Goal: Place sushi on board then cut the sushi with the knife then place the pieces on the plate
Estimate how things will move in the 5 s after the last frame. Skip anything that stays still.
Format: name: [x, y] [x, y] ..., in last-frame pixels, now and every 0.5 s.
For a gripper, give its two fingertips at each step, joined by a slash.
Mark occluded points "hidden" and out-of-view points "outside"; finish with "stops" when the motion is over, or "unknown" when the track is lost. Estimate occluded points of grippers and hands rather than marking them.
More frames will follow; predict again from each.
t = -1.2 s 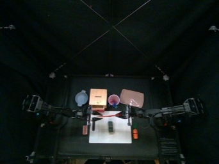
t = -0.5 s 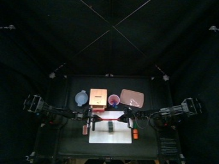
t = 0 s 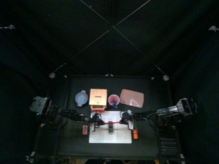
red plastic knife: [112, 123] [113, 122] [113, 123] [112, 124] [113, 125] [113, 127] [113, 126] [113, 127] [113, 128] [113, 129] [113, 130]
robot's left gripper: [104, 124]/[104, 126] [106, 124]/[106, 126] [106, 125]/[106, 126] [106, 125]/[106, 127] [106, 128]/[106, 130] [106, 126]/[106, 128] [107, 126]/[106, 128] [106, 126]/[106, 128] [106, 129]/[105, 131] [106, 128]/[106, 130] [106, 130]/[106, 132]
robot's right gripper: [120, 122]/[120, 121] [121, 121]/[121, 120] [120, 122]/[120, 122] [119, 123]/[119, 123] [120, 125]/[120, 125] [119, 125]/[119, 125] [119, 125]/[119, 124] [119, 125]/[119, 125] [118, 127]/[118, 126] [119, 127]/[119, 126] [119, 130]/[119, 129]

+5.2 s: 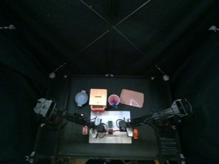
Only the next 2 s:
red plastic knife: [113, 131] [113, 131] [113, 131] [114, 129] [118, 129]
robot's left gripper: [106, 130]/[106, 132] [106, 130]/[106, 132] [106, 130]/[106, 132] [109, 124]/[107, 131] [108, 120]/[106, 128]
robot's right gripper: [119, 130]/[119, 129] [119, 130]/[119, 129] [119, 131]/[119, 130] [118, 128]/[118, 127] [128, 130]/[128, 129]

